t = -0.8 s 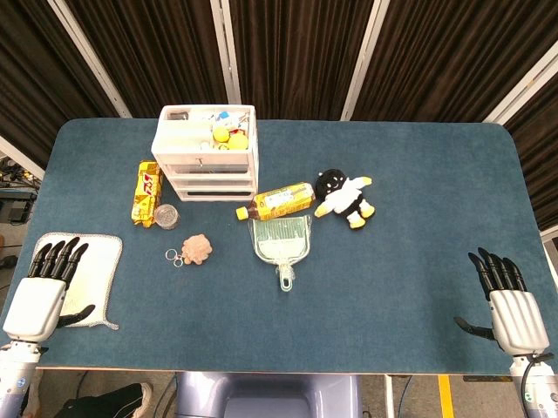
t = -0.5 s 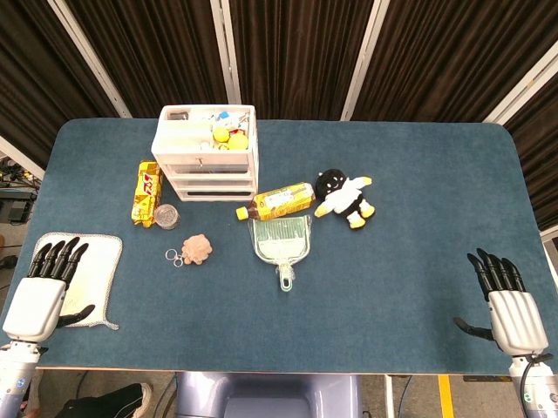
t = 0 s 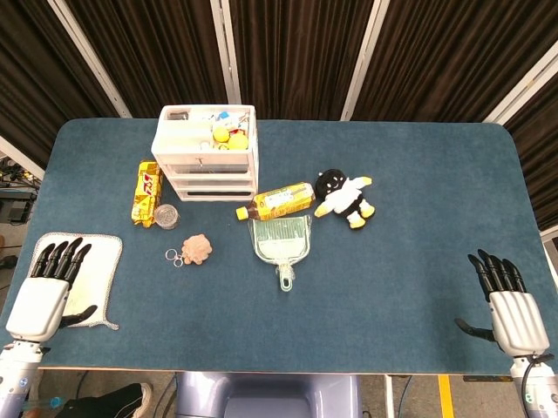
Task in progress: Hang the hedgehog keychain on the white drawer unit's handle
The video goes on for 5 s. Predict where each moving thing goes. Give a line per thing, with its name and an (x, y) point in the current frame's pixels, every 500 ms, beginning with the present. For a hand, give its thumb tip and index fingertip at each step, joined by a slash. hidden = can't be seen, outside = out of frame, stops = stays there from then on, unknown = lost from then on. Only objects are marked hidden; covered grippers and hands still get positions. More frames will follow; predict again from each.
plush hedgehog keychain: (194, 250) (194, 250) (194, 250) (194, 250) (194, 250) (194, 250) (194, 250) (194, 250) (195, 248) (197, 241) (205, 219)
left robot hand: (96, 307)/(91, 245) (99, 302)/(96, 240) (123, 271)/(124, 241) (146, 263)/(147, 240) (160, 263)/(162, 243) (168, 263)/(170, 245) (171, 261)/(173, 248) (172, 260)/(173, 250) (176, 253)/(178, 244) (195, 225)/(191, 223) (213, 191)/(204, 193)

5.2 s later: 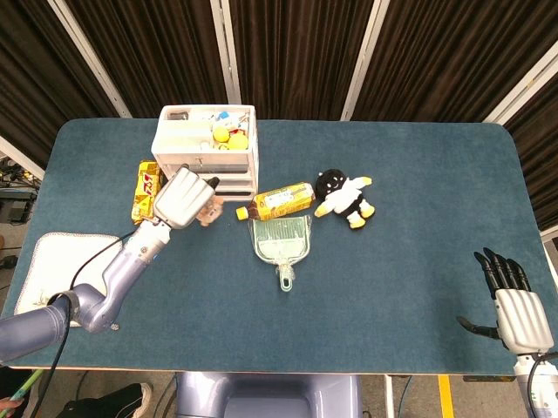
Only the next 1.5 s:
plush hedgehog keychain: (208, 207) (212, 192) (209, 189) (208, 188)
left robot hand: (217, 179)/(208, 180) (219, 163)/(209, 165) (219, 159)/(209, 162) (219, 158)/(209, 160)

